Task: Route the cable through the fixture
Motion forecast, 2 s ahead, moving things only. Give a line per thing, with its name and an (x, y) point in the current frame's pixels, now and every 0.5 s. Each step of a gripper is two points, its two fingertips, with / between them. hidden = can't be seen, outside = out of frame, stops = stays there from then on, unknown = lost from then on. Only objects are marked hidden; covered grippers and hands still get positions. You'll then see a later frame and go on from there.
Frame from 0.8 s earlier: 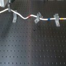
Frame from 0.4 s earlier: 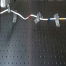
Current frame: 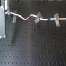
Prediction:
robot gripper: (9, 15)/(9, 13) (8, 14)/(9, 13) (8, 14)/(8, 13) (8, 15)/(8, 14) (8, 16)/(8, 14)

